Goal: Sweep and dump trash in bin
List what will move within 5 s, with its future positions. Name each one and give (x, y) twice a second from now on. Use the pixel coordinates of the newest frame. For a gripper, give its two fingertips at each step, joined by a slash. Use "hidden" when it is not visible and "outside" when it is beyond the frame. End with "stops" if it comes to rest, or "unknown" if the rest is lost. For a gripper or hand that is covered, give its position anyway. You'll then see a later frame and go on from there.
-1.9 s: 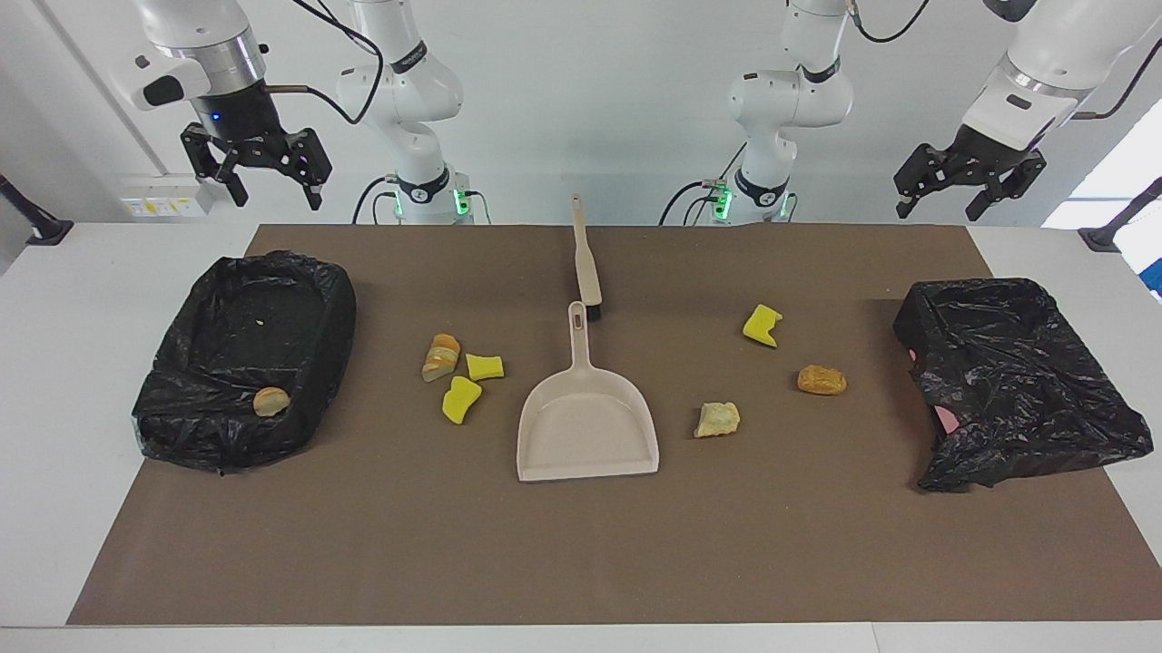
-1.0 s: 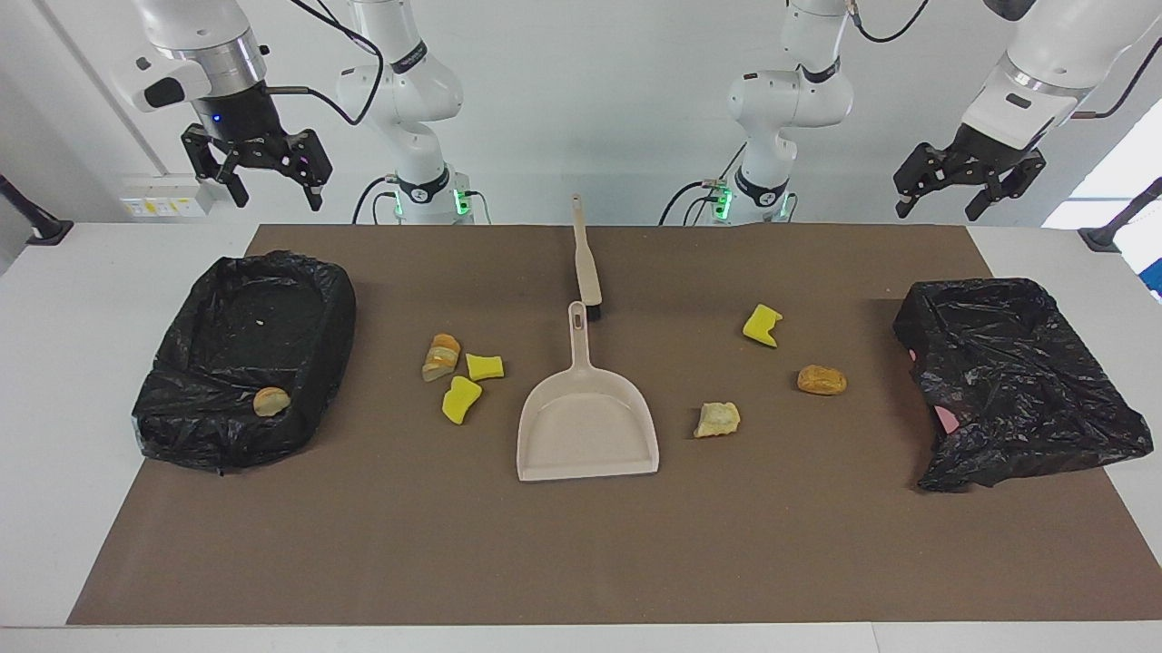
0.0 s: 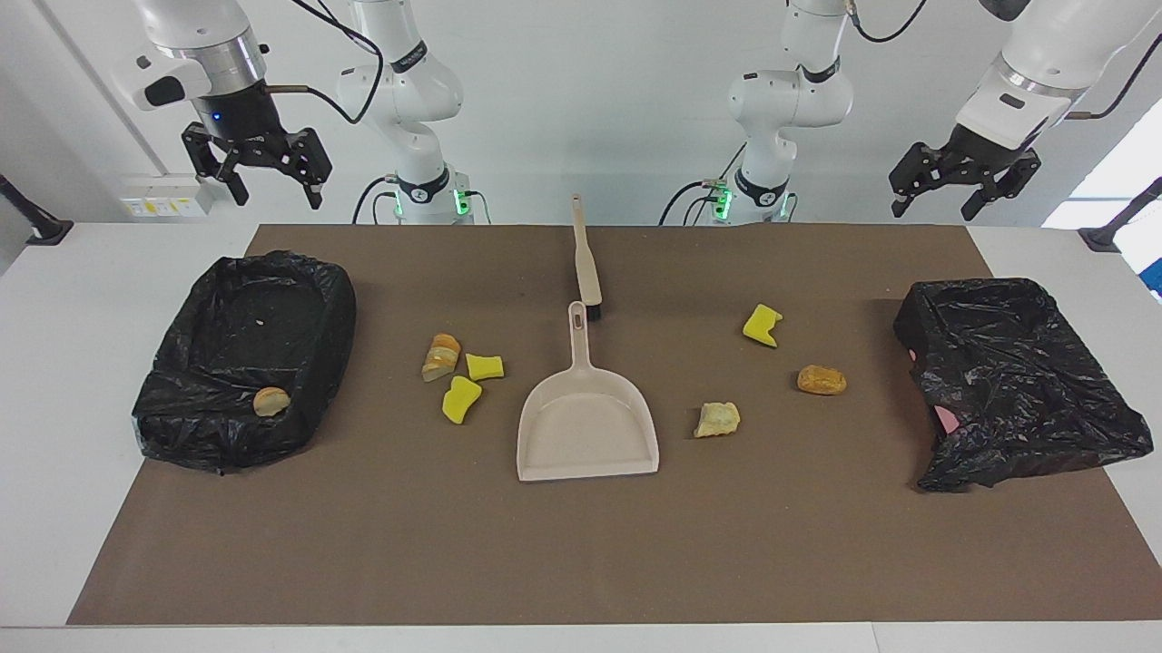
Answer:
beige hand brush: (586, 265) (586, 265) (586, 265) (586, 265) (586, 265) (586, 265) (586, 265) hidden hidden (610, 283) (656, 305)
robot's left gripper: (901, 212)/(967, 215) (890, 211)/(955, 215) (808, 212)/(869, 225) (703, 211)/(755, 229) (639, 221)/(685, 234) (576, 223)/(617, 232) (554, 221)/(592, 227) (572, 229)/(583, 230) (593, 236)/(605, 236) (641, 263)/(653, 261) (713, 304)/(727, 302)
robot's right gripper: (248, 201)/(315, 205) (251, 204)/(318, 208) (272, 224)/(338, 226) (373, 304)/(434, 306) (458, 358)/(513, 358) (531, 354)/(583, 354) (540, 349)/(589, 348) (556, 341)/(588, 338) (556, 348)/(572, 344) (494, 360)/(506, 347) (486, 359)/(491, 344)

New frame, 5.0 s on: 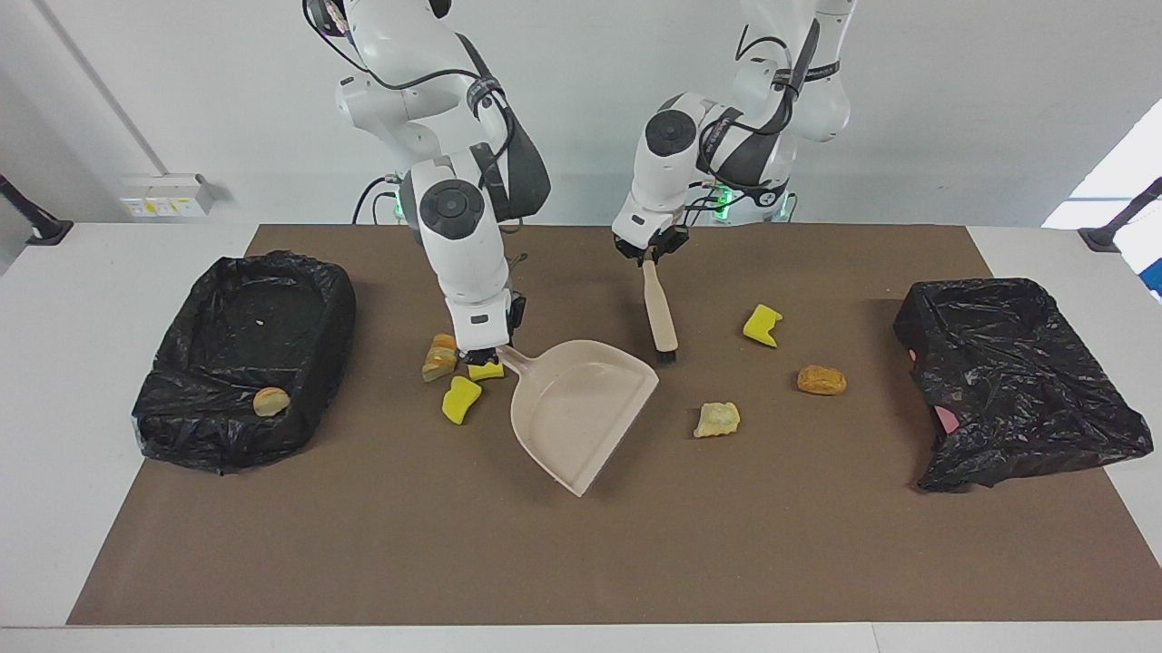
beige dustpan: (576, 404) (582, 360) (600, 351) (612, 357) (614, 357) (618, 351) stops
beige hand brush: (659, 307) (784, 401) (771, 413) (719, 374) (699, 337) (767, 327) (827, 321) (816, 333) (753, 337) (682, 321) (687, 310)
pale bread chunk: (717, 419) (717, 419) (713, 417) (680, 403) (671, 387) (671, 377) (672, 370) (672, 366) (672, 366) (629, 353) (612, 350)
golden bread roll: (821, 379) (821, 379) (821, 379) (821, 379) (821, 379) (821, 379) (821, 379) (795, 382) (729, 373) (656, 357) (645, 358)
yellow sponge piece: (763, 325) (763, 325) (763, 325) (763, 325) (763, 325) (763, 325) (763, 325) (763, 325) (745, 321) (722, 318) (715, 317)
robot's left gripper: (718, 307)/(732, 306) (776, 357)/(791, 359) (750, 354)/(763, 359) (714, 302)/(726, 308) (691, 273)/(704, 278) (735, 286)/(748, 283) (808, 280)/(819, 273) (795, 296)/(807, 293) (715, 289)/(727, 290) (647, 270)/(659, 273) (663, 269)/(675, 266)
robot's right gripper: (487, 359)/(492, 343) (507, 349)/(509, 334) (541, 349)/(542, 334) (539, 350)/(541, 335) (539, 350)/(541, 335) (544, 345)/(546, 331) stops

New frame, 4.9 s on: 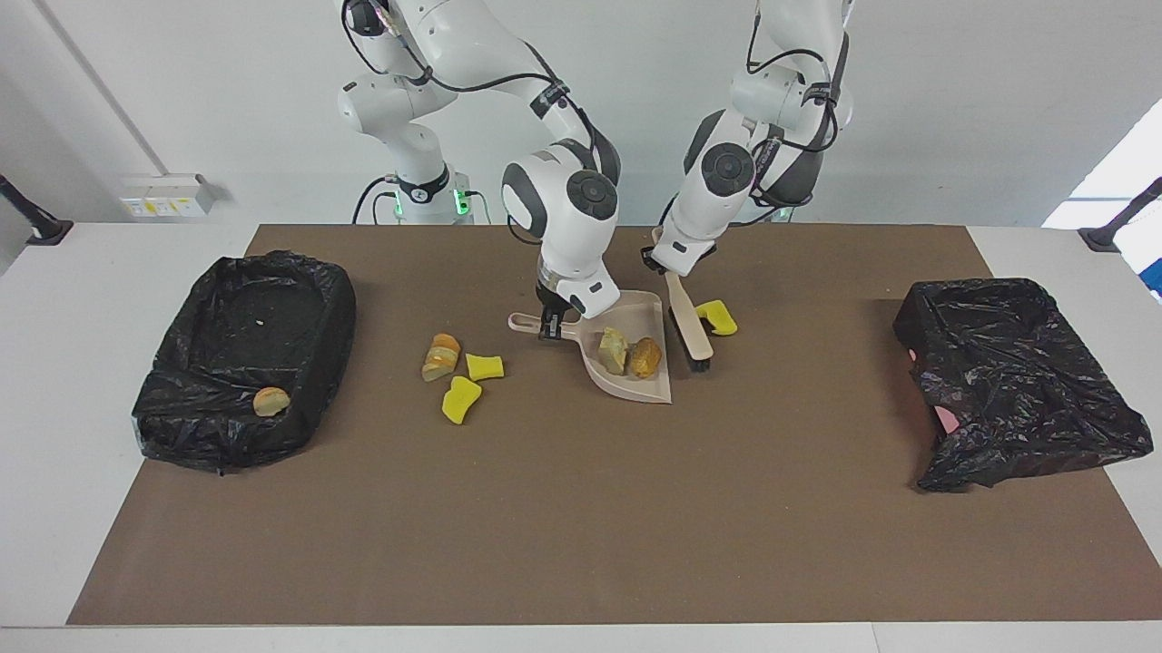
beige dustpan: (619, 343) (619, 343) (619, 343) (619, 343) (619, 343) (595, 338) (526, 329) (420, 326) (314, 320) (234, 304) (194, 291)
beige hand brush: (685, 312) (710, 294) (715, 289) (680, 301) (678, 320) (717, 328) (683, 304) (655, 287) (646, 281) stops
pale bread chunk: (612, 350) (608, 350) (606, 350) (605, 349) (601, 348) (578, 343) (509, 331) (403, 326) (296, 318) (234, 308) (251, 311)
golden bread roll: (645, 357) (648, 360) (650, 361) (644, 363) (634, 366) (611, 364) (538, 356) (423, 355) (308, 349) (249, 338) (265, 342)
yellow sponge piece: (715, 317) (714, 317) (704, 322) (663, 326) (620, 320) (603, 316) (541, 305) (443, 302) (342, 298) (275, 289) (261, 290)
robot's left gripper: (660, 270)/(672, 268) (684, 245)/(694, 238) (680, 259)/(691, 256) (635, 265)/(647, 266) (660, 284)/(672, 284) (710, 294)/(723, 292) (659, 267)/(671, 265) (624, 244)/(635, 243) (621, 252)/(647, 250) (690, 292)/(735, 291) (807, 307)/(859, 307)
robot's right gripper: (545, 338)/(546, 324) (544, 338)/(546, 324) (544, 339)/(545, 325) (543, 339)/(544, 325) (543, 338)/(544, 325) (525, 333)/(527, 318) (438, 307)/(444, 292) (312, 302)/(323, 288) (185, 282)/(198, 268) (93, 262)/(103, 246) (98, 279)/(101, 261)

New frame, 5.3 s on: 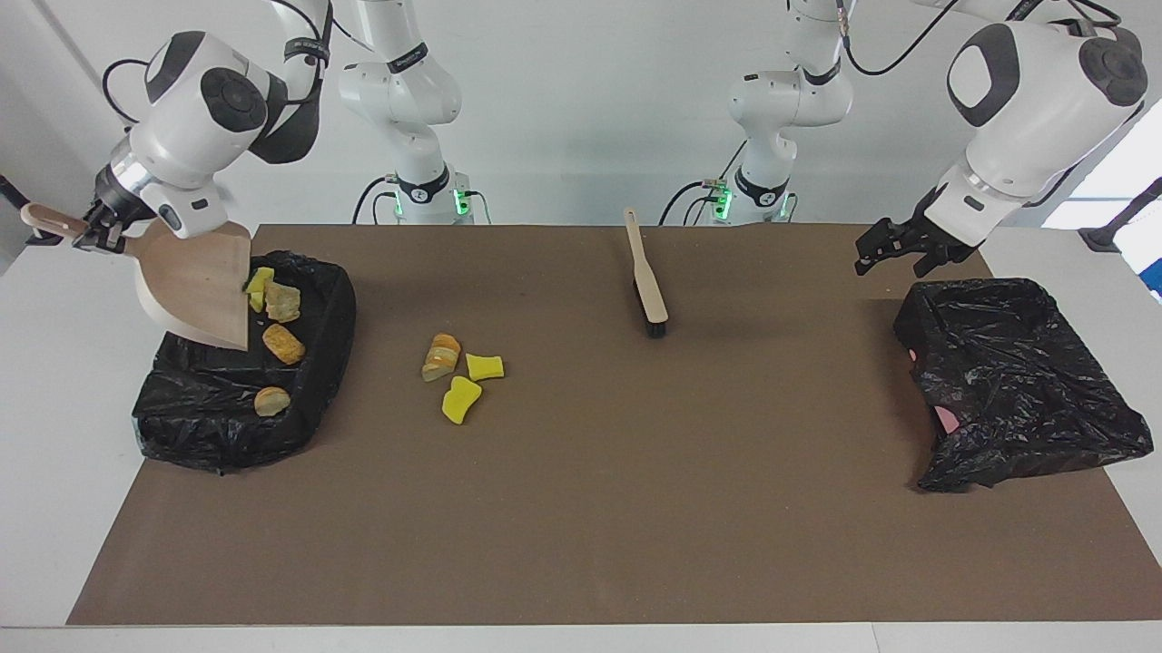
beige dustpan: (183, 278) (240, 246) (300, 272) (350, 309) (476, 375) (533, 414) (582, 438) (612, 440) (623, 434) stops
yellow sponge piece: (260, 287) hidden (238, 296) stops
robot's right gripper: (85, 252)/(88, 234) (136, 185)/(148, 172) (236, 212)/(253, 204) (338, 253)/(358, 249) (471, 296)/(490, 295) (537, 343)/(556, 343) (574, 364)/(591, 363) (590, 360)/(606, 359) (603, 355)/(623, 353) (587, 349)/(639, 345) (576, 276)/(629, 270)

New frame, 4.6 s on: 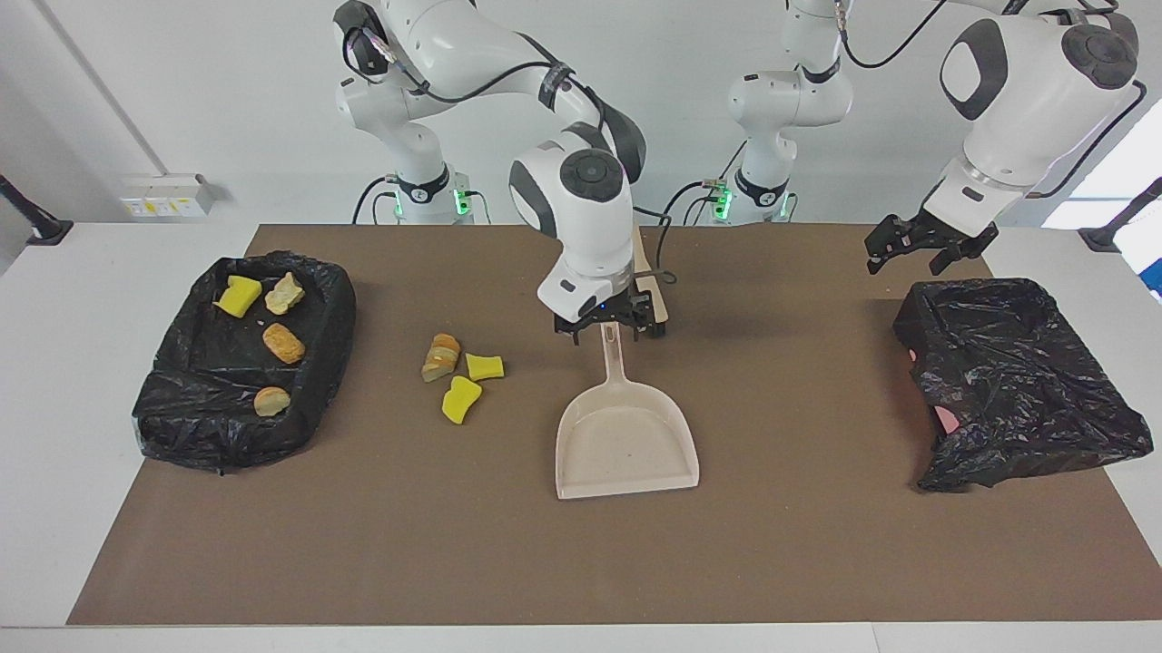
beige hand brush: (646, 279) (646, 279) (646, 279) (646, 279) (646, 279) (646, 279) (632, 274) (467, 274) (418, 314) (404, 345) (445, 351)
striped bread piece: (441, 355) (441, 355) (441, 355) (441, 355) (441, 355) (441, 355) (441, 355) (441, 355) (441, 355) (442, 355) (465, 350)
robot's left gripper: (876, 269)/(934, 269) (876, 269)/(934, 269) (874, 269)/(932, 270) (833, 273)/(894, 279) (791, 289)/(852, 298) (775, 293)/(835, 304) (681, 327)/(737, 337) (601, 347)/(652, 353) (589, 358)/(619, 360) (608, 358)/(626, 359) (665, 328)/(683, 335)
robot's right gripper: (577, 336)/(631, 333) (587, 256)/(637, 247) (607, 232)/(649, 221) (612, 246)/(652, 234) (616, 247)/(647, 238) (619, 243)/(630, 241) (573, 223)/(585, 221) (464, 219)/(478, 218) (391, 280)/(405, 280) (405, 305)/(419, 305) (443, 303)/(455, 303)

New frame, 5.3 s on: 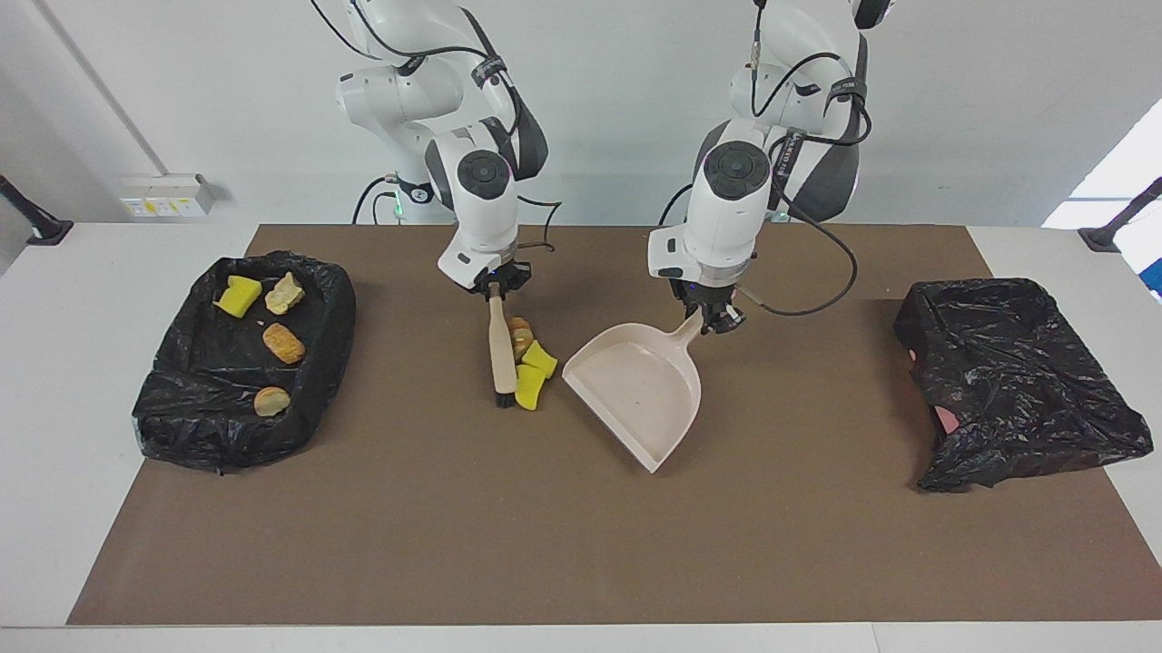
beige dustpan: (641, 383) (648, 363) (626, 359) (610, 355) (613, 361) (648, 381) (722, 384) (814, 368) (896, 347) (966, 313) (1004, 290)
beige hand brush: (501, 343) (483, 338) (509, 339) (559, 333) (575, 315) (568, 281) (592, 267) (599, 276) stops
striped bread piece: (519, 339) (524, 339) (536, 336) (575, 330) (599, 334) (609, 351) (676, 350) (760, 331) (839, 314) (911, 285) (951, 265)
small yellow sponge piece: (539, 359) (548, 357) (559, 352) (599, 349) (636, 361) (667, 388) (739, 391) (829, 375) (912, 355) (983, 322) (1022, 299)
yellow sponge piece: (528, 386) (537, 385) (548, 382) (586, 378) (617, 385) (643, 408) (719, 412) (814, 399) (896, 379) (965, 344) (1002, 319)
robot's left gripper: (692, 319)/(706, 331) (715, 327)/(720, 343) (695, 332)/(699, 346) (672, 325)/(676, 339) (677, 334)/(682, 347) (719, 355)/(727, 369) (772, 363)/(781, 379) (866, 342)/(878, 359) (1008, 306)/(1022, 322) (1101, 261)/(1114, 276) outside
robot's right gripper: (489, 298)/(502, 297) (482, 288)/(495, 289) (484, 293)/(496, 293) (555, 290)/(568, 288) (570, 273)/(582, 271) (542, 228)/(556, 227) (598, 231)/(610, 231) (598, 240)/(609, 240) (592, 243)/(607, 242) (564, 248)/(609, 246) (516, 257)/(566, 260)

